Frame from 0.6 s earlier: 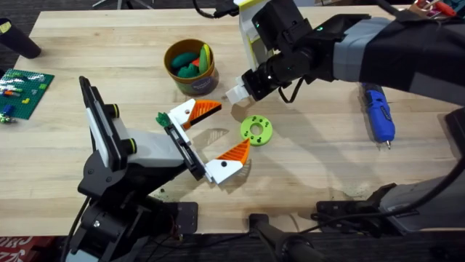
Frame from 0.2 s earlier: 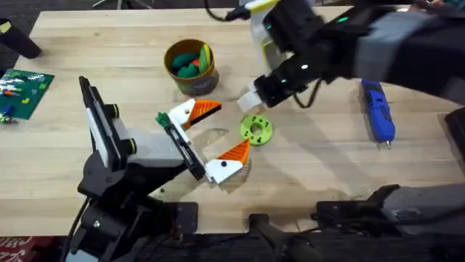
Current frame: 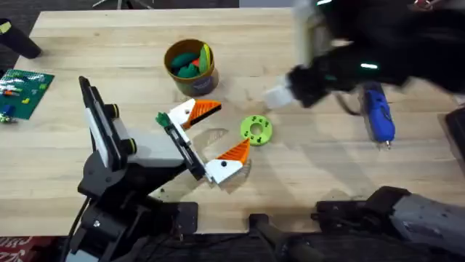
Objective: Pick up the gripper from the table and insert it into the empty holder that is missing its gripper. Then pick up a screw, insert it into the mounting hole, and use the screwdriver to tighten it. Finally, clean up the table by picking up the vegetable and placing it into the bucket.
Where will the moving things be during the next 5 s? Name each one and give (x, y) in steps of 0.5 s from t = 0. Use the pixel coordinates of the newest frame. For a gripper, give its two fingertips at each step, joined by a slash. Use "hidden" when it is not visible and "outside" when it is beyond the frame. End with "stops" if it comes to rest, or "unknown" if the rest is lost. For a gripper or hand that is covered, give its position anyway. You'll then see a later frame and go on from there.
right gripper: (268, 103)/(276, 87) (266, 125)/(275, 110) (264, 146)/(275, 132) (254, 151)/(267, 136) (252, 140)/(267, 129) (251, 142)/(265, 131) (251, 145)/(263, 134) stops

